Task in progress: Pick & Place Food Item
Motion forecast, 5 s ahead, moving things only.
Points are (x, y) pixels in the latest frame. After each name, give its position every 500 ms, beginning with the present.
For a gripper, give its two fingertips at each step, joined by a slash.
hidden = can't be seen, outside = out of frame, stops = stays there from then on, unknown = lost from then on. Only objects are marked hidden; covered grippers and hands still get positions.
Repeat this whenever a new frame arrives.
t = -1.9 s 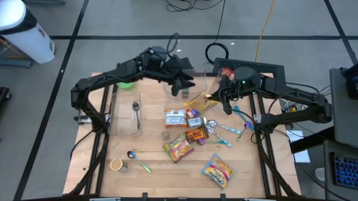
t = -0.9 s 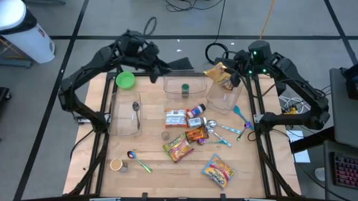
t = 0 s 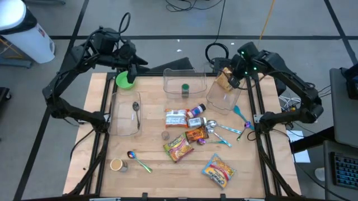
robot's left gripper: (148, 64)/(150, 70) (150, 65)/(151, 71) (156, 68)/(157, 73) (157, 69)/(158, 74) (157, 68)/(158, 74) (157, 68)/(158, 74) (157, 69)/(159, 74) (157, 69)/(159, 74) (157, 68)/(159, 74) (161, 62)/(161, 68) (135, 58)/(135, 66)
robot's right gripper: (230, 76)/(230, 76) (230, 76)/(230, 76) (226, 75)/(226, 75) (224, 78)/(224, 78) (222, 78)/(222, 78) (222, 78)/(222, 78) (222, 78)/(222, 77) (223, 78)/(224, 75) (223, 74)/(225, 70) (216, 66)/(218, 62) (205, 68)/(207, 64)

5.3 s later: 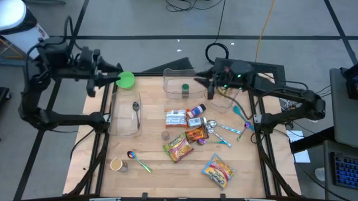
robot's left gripper: (122, 70)/(121, 78) (125, 92)/(124, 98) (137, 108)/(137, 113) (136, 121)/(137, 127) (124, 144)/(127, 149) (123, 152)/(128, 156) (114, 151)/(120, 155) (110, 152)/(115, 157) (101, 149)/(109, 157) (100, 148)/(111, 158) (103, 148)/(114, 158)
robot's right gripper: (193, 80)/(194, 76) (179, 97)/(180, 93) (178, 100)/(179, 97) (180, 105)/(180, 101) (182, 125)/(181, 121) (188, 150)/(187, 145) (189, 150)/(188, 146) (188, 148)/(187, 143) (187, 144)/(186, 140) stops

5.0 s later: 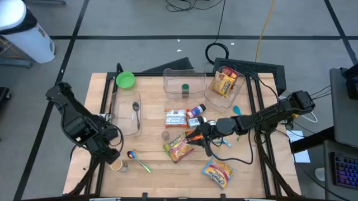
spice jar with tan lid: (119, 165) (119, 165) hidden hidden hidden hidden hidden hidden hidden hidden (129, 157)
robot's left gripper: (103, 148)/(114, 158) (108, 150)/(119, 161) (109, 155)/(120, 166) (110, 157)/(120, 168) (111, 157)/(122, 168) (112, 158)/(122, 168) (114, 160)/(124, 170) (113, 160)/(123, 170) (113, 162)/(121, 170) (112, 164)/(119, 171) (123, 157)/(130, 164)

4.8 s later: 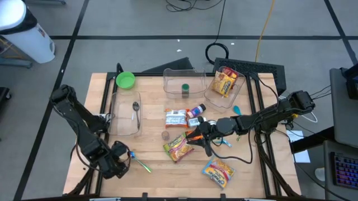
spice jar with tan lid: (121, 162) (140, 149) (156, 132) (171, 111) (175, 103) (178, 100) (182, 99) (183, 97) (184, 94) (184, 92) (185, 86)
robot's left gripper: (115, 162)/(122, 169) (134, 147)/(140, 154) (150, 130)/(156, 136) (165, 109)/(169, 115) (170, 101)/(173, 109) (176, 97)/(177, 107) (181, 95)/(181, 106) (182, 96)/(182, 106) (181, 94)/(182, 108) (168, 79)/(171, 92) (171, 81)/(173, 94)
robot's right gripper: (187, 143)/(186, 138) (185, 139)/(184, 135) (186, 132)/(185, 124) (184, 119)/(184, 107) (179, 108)/(181, 97) (178, 108)/(180, 97) (180, 108)/(181, 97) (180, 108)/(181, 98) (179, 106)/(180, 96) (181, 101)/(182, 91) (181, 91)/(183, 81)

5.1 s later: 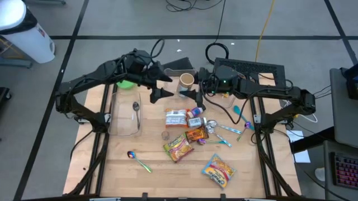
spice jar with tan lid: (185, 85) (185, 83) (185, 82) (185, 82) (185, 82) (184, 83) (180, 86) (179, 90) (180, 94) (180, 97) (180, 97)
robot's left gripper: (173, 81)/(174, 95) (178, 83)/(179, 97) (185, 82)/(186, 95) (186, 84)/(187, 95) (186, 85)/(187, 94) (185, 85)/(186, 95) (180, 88)/(181, 98) (176, 93)/(176, 102) (176, 98)/(176, 108) stops
robot's right gripper: (181, 91)/(182, 81) (180, 88)/(182, 78) (180, 88)/(182, 78) (180, 88)/(182, 78) (180, 88)/(182, 78) (180, 87)/(182, 76) (184, 89)/(185, 79) (185, 93)/(185, 83) (184, 96)/(184, 87) (181, 101)/(181, 91) (180, 100)/(180, 91)

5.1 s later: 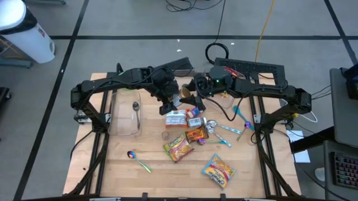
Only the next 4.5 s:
spice jar with tan lid: (180, 97) (180, 96) (181, 95) (181, 86) (181, 74) (186, 68) (191, 72) (195, 76) (196, 80) (197, 85)
robot's left gripper: (176, 100)/(177, 109) (176, 99)/(177, 110) (172, 96)/(173, 106) (153, 74)/(155, 86) (143, 69)/(145, 81) (143, 71)/(144, 82) (146, 72)/(148, 82) (154, 73)/(156, 82) (156, 74)/(158, 83) (158, 71)/(160, 81)
robot's right gripper: (180, 100)/(180, 91) (180, 101)/(180, 92) (182, 97)/(182, 89) (184, 80)/(186, 72) (181, 69)/(184, 61) (184, 68)/(188, 62) (191, 70)/(195, 62) (192, 80)/(195, 72) (193, 85)/(196, 78) (193, 87)/(197, 80)

